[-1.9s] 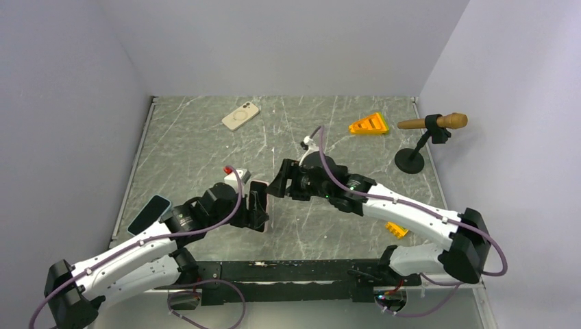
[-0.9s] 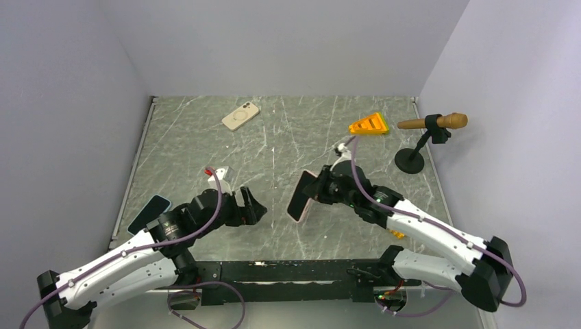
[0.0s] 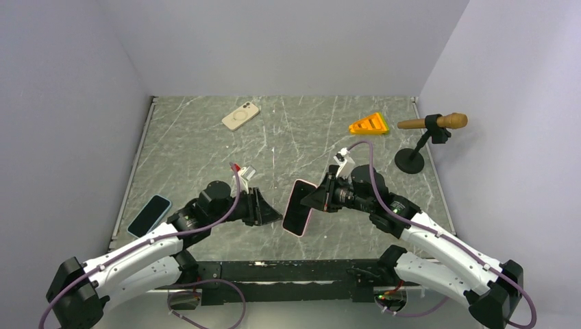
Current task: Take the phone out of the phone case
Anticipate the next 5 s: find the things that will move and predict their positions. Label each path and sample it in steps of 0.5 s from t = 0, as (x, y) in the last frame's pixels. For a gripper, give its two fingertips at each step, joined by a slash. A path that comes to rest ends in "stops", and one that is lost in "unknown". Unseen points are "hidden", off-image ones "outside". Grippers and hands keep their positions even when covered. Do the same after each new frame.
pink phone case: (300, 207) (296, 208) (291, 218) (282, 237) (271, 212) (273, 209) (274, 209) (272, 211) (271, 211) (268, 211) (259, 181)
black phone: (300, 207) (296, 208) (291, 218) (282, 237) (271, 212) (273, 209) (274, 209) (272, 211) (271, 211) (268, 211) (259, 181)
robot's left gripper: (277, 215)/(282, 216) (280, 220)/(283, 221) (278, 214)/(286, 220) (283, 220)/(284, 221) (265, 195)/(266, 196) (269, 189)/(269, 190) (275, 190)/(276, 191) (271, 188)/(271, 189) (270, 187)/(269, 187) (271, 189)/(271, 189) (266, 160)/(265, 158)
robot's right gripper: (303, 201)/(305, 201) (300, 199)/(302, 199) (292, 211)/(294, 211) (281, 231)/(282, 230) (279, 237)/(284, 230) (280, 235)/(280, 234) (280, 236)/(281, 231) (285, 231)/(286, 223) (287, 239)/(285, 233) (283, 241)/(282, 238) (273, 209)/(272, 206)

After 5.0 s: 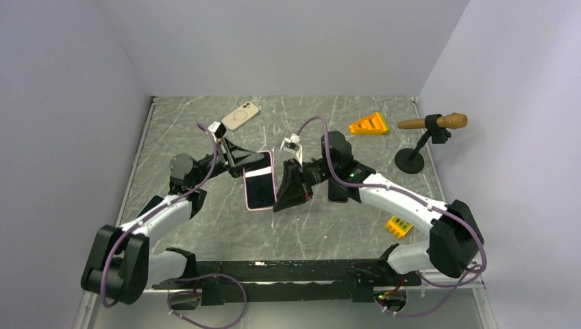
pink phone case: (259, 181) (250, 159) (247, 150) (243, 169) (242, 177) (243, 181) (244, 182) stops
black phone: (259, 181) (250, 159) (247, 150) (243, 169) (242, 177) (243, 181) (244, 182) stops
robot's left gripper: (266, 159)/(265, 157) (262, 135)/(261, 133) (250, 127)/(249, 125) (246, 147)/(246, 146) (245, 153)/(245, 151) (247, 158)/(246, 156) (250, 169)/(247, 158) (237, 189)/(244, 188) (224, 204)/(236, 204) (231, 204)/(238, 204) (245, 198)/(247, 197)
robot's right gripper: (273, 208)/(272, 206) (260, 184)/(260, 182) (265, 173)/(278, 169) (289, 190)/(293, 196) (257, 190)/(258, 194) (249, 192)/(250, 194) (249, 194)/(249, 195) (256, 191)/(256, 192) stops

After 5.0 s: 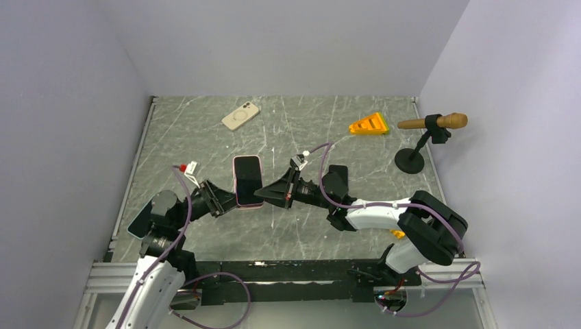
pink phone case: (248, 181) (249, 177) (249, 170) (241, 153) (234, 149) (245, 130) stops
black phone: (248, 181) (249, 181) (255, 196) (280, 200) (306, 181) (310, 182) stops
robot's left gripper: (245, 198)/(247, 197) (251, 193)/(251, 192) (252, 180)/(252, 179) (240, 170)/(241, 170) (228, 155)/(230, 155) (237, 135)/(239, 135) (244, 137)/(245, 138) (220, 117)/(240, 127) (221, 146)/(244, 146) (217, 201)/(238, 200) (219, 209)/(239, 206)
robot's right gripper: (254, 194)/(254, 195) (254, 193)/(254, 193) (260, 209)/(260, 210) (286, 213)/(286, 213) (308, 196)/(309, 196) (312, 197)/(313, 197) (316, 198)/(317, 198) (311, 198)/(312, 199) (310, 199)/(310, 200) (313, 199)/(314, 200) (313, 194)/(318, 198)

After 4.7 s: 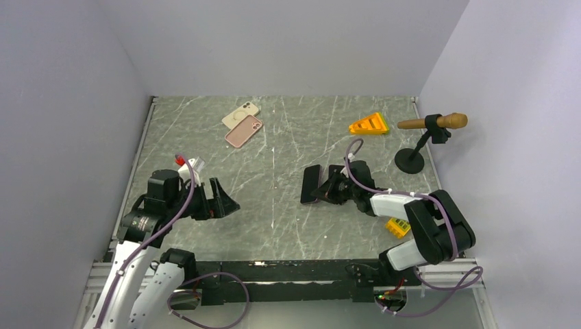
phone in light blue case: hidden hidden (149, 216) (149, 216) (150, 215) (156, 219) (160, 221) (161, 222) (160, 222) (160, 220) (190, 210)
robot's left gripper: (218, 207)/(238, 205) (215, 209)/(236, 205) (192, 206)/(215, 192) (153, 201)/(173, 183) (141, 201)/(163, 185) (152, 205)/(170, 186) (188, 210)/(207, 193) (138, 233)/(152, 209) (130, 247)/(130, 247) (135, 245)/(135, 245) (164, 202)/(164, 202)
robot's right gripper: (313, 194)/(314, 195) (309, 188)/(327, 195) (301, 212)/(322, 212) (305, 211)/(325, 213) (304, 208)/(324, 209) (307, 205)/(325, 206) stops

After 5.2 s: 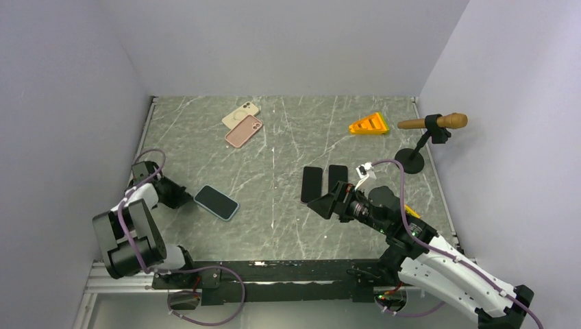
phone in light blue case: (216, 203) (218, 203) (219, 203) (220, 201) (221, 203) (242, 208) (262, 213) (275, 215) (305, 204) (289, 223) (281, 229)
robot's left gripper: (190, 197)/(191, 196) (198, 219)/(206, 195) (215, 219)/(224, 195) (217, 216)/(229, 193) (221, 213)/(232, 196) (242, 216)/(253, 198) (265, 229)/(276, 212) (272, 231)/(283, 214) (248, 199)/(270, 189) (263, 200)/(280, 213) (283, 232)/(284, 235)
robot's right gripper: (309, 203)/(326, 205) (305, 202)/(322, 204) (307, 202)/(323, 204) (312, 201)/(329, 203) (315, 201)/(332, 204) (300, 208)/(318, 209) (269, 230)/(280, 226) (279, 221)/(281, 221) (319, 202)/(322, 202) (298, 223)/(300, 222) (293, 228)/(293, 226)

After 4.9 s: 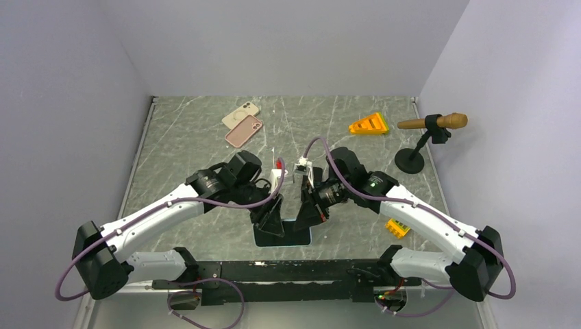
phone in light blue case: (282, 233) (269, 208) (261, 196) (261, 189) (261, 185) (263, 194) (264, 202) (261, 200) (258, 198) stops
robot's left gripper: (282, 228)/(284, 234) (274, 218)/(275, 219) (263, 194)/(264, 193) (260, 182)/(260, 182) (261, 183)/(261, 182) (260, 185)/(262, 181) (270, 192)/(271, 191) (272, 195)/(272, 194) (265, 185)/(265, 184) (261, 180)/(261, 180) (260, 180)/(260, 179)
robot's right gripper: (294, 228)/(294, 226) (287, 212)/(295, 202) (276, 211)/(282, 209) (264, 214)/(265, 214) (262, 215)/(262, 215) (266, 226)/(266, 225) (265, 236)/(265, 235) (261, 235)/(261, 235) (263, 227)/(272, 216) (257, 225)/(260, 221) (268, 225)/(269, 217)

